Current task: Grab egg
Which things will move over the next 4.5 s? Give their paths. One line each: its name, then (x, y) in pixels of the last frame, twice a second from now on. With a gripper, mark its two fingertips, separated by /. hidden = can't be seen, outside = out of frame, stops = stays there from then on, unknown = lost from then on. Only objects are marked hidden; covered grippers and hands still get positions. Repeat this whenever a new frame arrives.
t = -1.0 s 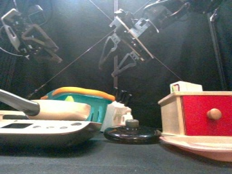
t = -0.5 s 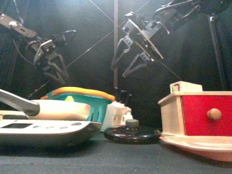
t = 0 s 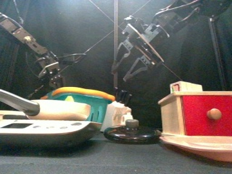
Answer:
left gripper: (60, 98)/(66, 96) (62, 114)/(70, 114) (65, 118)/(72, 119) (67, 122)/(74, 122) (67, 118)/(75, 118) (65, 117)/(74, 118) (65, 118)/(74, 119) (64, 121)/(72, 122) (65, 120)/(71, 121) (67, 114)/(72, 115)
right gripper: (113, 73)/(124, 80) (113, 78)/(125, 85) (112, 80)/(124, 87) (112, 82)/(124, 89) (112, 83)/(124, 90) (112, 84)/(125, 90) (113, 86)/(125, 92) (114, 87)/(126, 93) stops

